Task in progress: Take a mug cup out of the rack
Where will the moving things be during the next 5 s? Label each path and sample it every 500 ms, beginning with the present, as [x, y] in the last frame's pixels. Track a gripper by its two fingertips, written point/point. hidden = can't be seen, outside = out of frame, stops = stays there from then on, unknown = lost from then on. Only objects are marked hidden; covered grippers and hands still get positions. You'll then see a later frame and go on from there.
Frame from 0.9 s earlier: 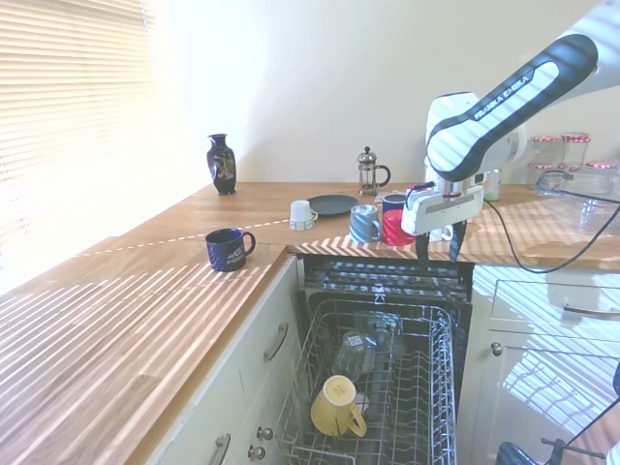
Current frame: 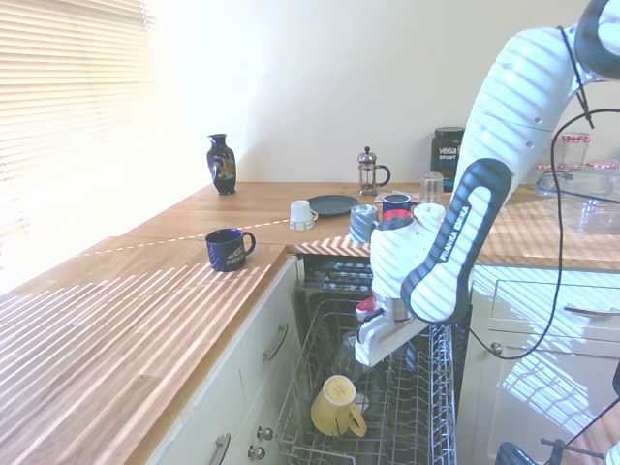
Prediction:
yellow mug: [337, 407] [337, 407] [337, 407] [337, 407] [336, 406] [334, 404] [334, 397] [334, 390] [341, 340] [376, 273] [404, 242]
gripper: [408, 370]/[384, 390] [376, 385]/[354, 407] [365, 406]/[344, 429] [367, 412]/[348, 436] [364, 406]/[345, 429] [358, 411]/[346, 425] [355, 412]/[350, 417] [352, 407]/[350, 409] [355, 346]/[354, 348] [391, 279]/[389, 280] [425, 243]/[423, 244]

